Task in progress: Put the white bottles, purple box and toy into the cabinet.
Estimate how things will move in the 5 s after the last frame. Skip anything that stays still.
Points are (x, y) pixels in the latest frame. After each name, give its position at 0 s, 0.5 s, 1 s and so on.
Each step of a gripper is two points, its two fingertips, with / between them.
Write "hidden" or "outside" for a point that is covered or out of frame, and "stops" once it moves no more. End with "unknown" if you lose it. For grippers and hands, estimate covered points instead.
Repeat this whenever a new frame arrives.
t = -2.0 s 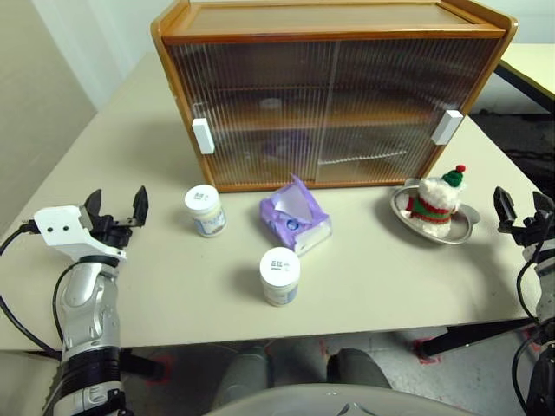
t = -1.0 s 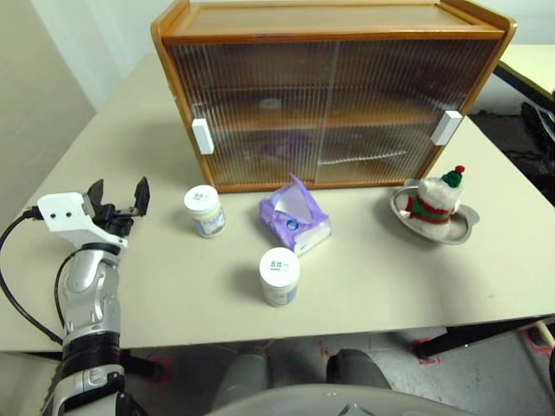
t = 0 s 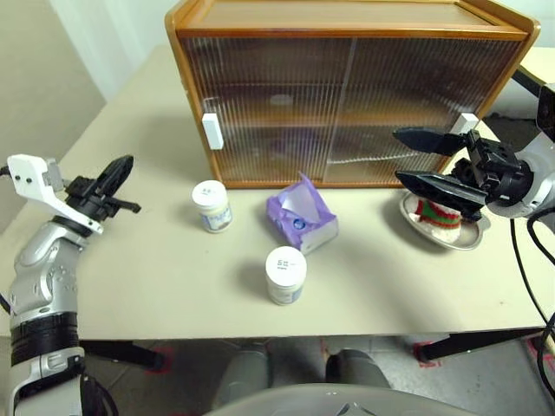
ribbed glass sliding door: (272, 107) (277, 107) (273, 107) (269, 107) (267, 107) (277, 107) (314, 107) (346, 107) (366, 106) (368, 106) (360, 106)
white bottle: (212, 206) (217, 205) (214, 205) (211, 206) (210, 206) (210, 206) (209, 207) (203, 209) (199, 210) (195, 211) (191, 213)
white bottle: (285, 276) (289, 275) (286, 273) (284, 273) (284, 273) (284, 273) (283, 273) (278, 273) (276, 272) (273, 272) (269, 272)
purple tissue pack: (302, 218) (305, 217) (302, 216) (299, 216) (299, 216) (299, 216) (298, 216) (293, 216) (290, 215) (286, 215) (282, 214)
left gripper: (128, 156)/(133, 156) (187, 127)/(192, 127) (204, 122)/(208, 123) (200, 128)/(205, 129) (193, 128)/(198, 129) (206, 127)/(211, 129) (244, 121)/(248, 123) (274, 123)/(278, 125) (293, 124)/(297, 126) (280, 118)/(289, 123) (251, 108)/(264, 118)
right gripper: (395, 173)/(392, 133) (387, 179)/(384, 136) (383, 177)/(382, 135) stops

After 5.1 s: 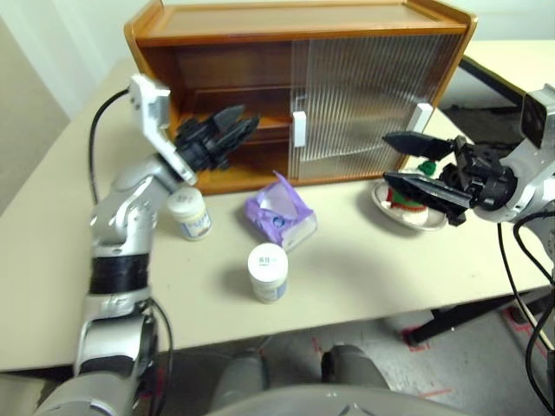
ribbed glass sliding door: (359, 106) (368, 106) (378, 106) (386, 107) (384, 107) (379, 106) stops
white bottle: (190, 213) (195, 210) (201, 208) (205, 206) (205, 207) (201, 208) (199, 209) (200, 209) (207, 192) (224, 167) (241, 160)
white bottle: (268, 272) (272, 272) stops
purple tissue pack: (281, 214) (285, 214) (291, 214) (295, 214) (294, 214) stops
left gripper: (245, 107)/(259, 117) (211, 138)/(233, 158) (193, 167)/(216, 188) (182, 191)/(204, 213) (193, 192)/(216, 214) (193, 194)/(215, 217) (194, 197)/(217, 218) (196, 198)/(217, 218) (202, 185)/(223, 198) (217, 161)/(241, 171) (232, 155)/(257, 162)
right gripper: (382, 175)/(382, 137) (376, 175)/(375, 137) (373, 173)/(371, 136) (370, 172)/(368, 135) (371, 175)/(369, 138) (376, 170)/(374, 133) (376, 170)/(375, 133) (376, 171)/(375, 133) (375, 171)/(374, 133) stops

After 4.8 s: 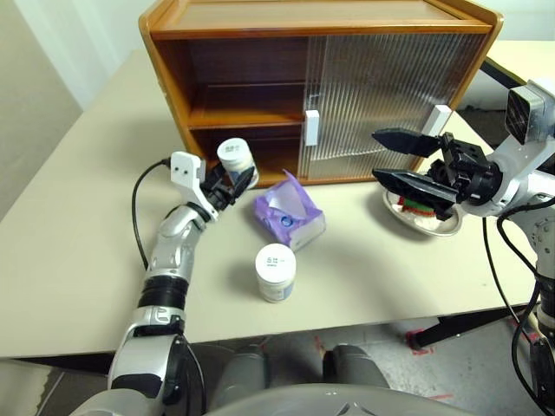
white bottle: (238, 164) (245, 153) (251, 148) (256, 148) (260, 148) (261, 149) (262, 149) (263, 149) (263, 149) (263, 148) (271, 147)
left gripper: (231, 159)/(255, 166) (234, 151)/(260, 155) (238, 147)/(265, 150) (242, 148)/(269, 151) (241, 147)/(276, 151) (239, 141)/(277, 149) (234, 154)/(250, 158) (232, 157)/(239, 158) (236, 147)/(241, 148) (240, 140)/(245, 141) (250, 136)/(255, 137)

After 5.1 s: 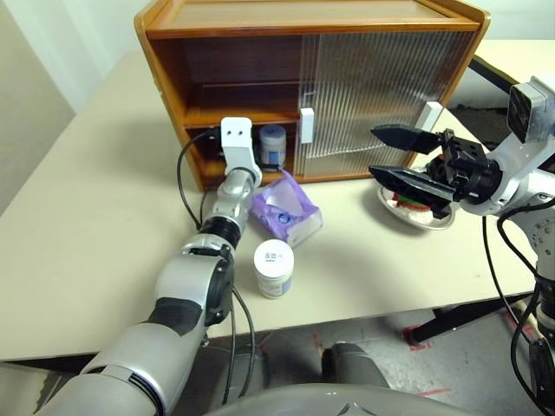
ribbed glass sliding door: (369, 102) (362, 101) (362, 101) (359, 101) (363, 101) (364, 101) (365, 101) (364, 101) (363, 101) (356, 101) (356, 101)
left gripper: (252, 135)/(258, 136) (253, 136)/(258, 137) (237, 137)/(243, 138) (243, 141)/(254, 145) (232, 145)/(259, 159) (237, 191)/(251, 220) (242, 238)/(242, 281) (253, 249)/(251, 296) (271, 237)/(270, 289) (273, 239)/(271, 289) (268, 244)/(265, 294)

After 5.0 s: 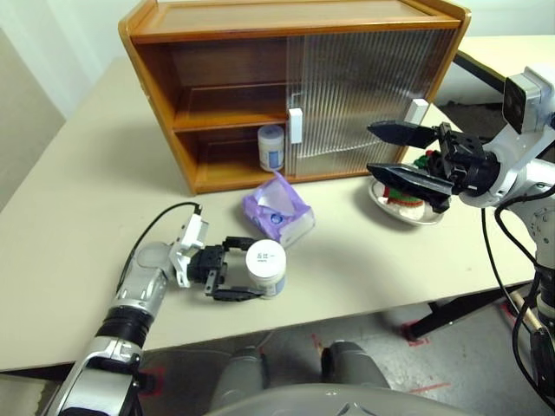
white bottle: (266, 269) (265, 267) (264, 218) (243, 169) (230, 162) (227, 163) (228, 154) (229, 150) stops
left gripper: (268, 244)/(265, 294) (268, 251)/(267, 291) (260, 209)/(269, 243) (238, 166)/(256, 187) (222, 161)/(245, 174) (218, 163)/(242, 172) (218, 156)/(243, 161) (217, 150)/(246, 153) (212, 150)/(247, 153) (210, 153)/(249, 155) (209, 157)/(250, 160)

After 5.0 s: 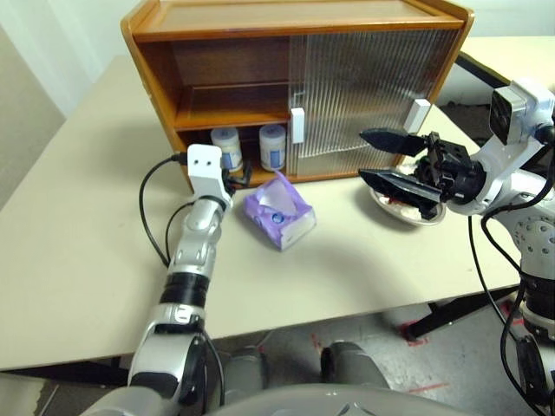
purple tissue pack: (280, 212) (280, 212) (279, 212) (278, 212) (276, 204) (258, 127) (243, 83) (237, 77) stops
left gripper: (209, 157)/(250, 160) (230, 168)/(265, 178) (245, 185)/(273, 203) (252, 193)/(272, 208) (255, 186)/(264, 191) (232, 120)/(238, 122) (212, 82)/(218, 82) (210, 79)/(216, 80) (211, 75)/(226, 76) (204, 64)/(234, 63) (204, 62)/(245, 61)

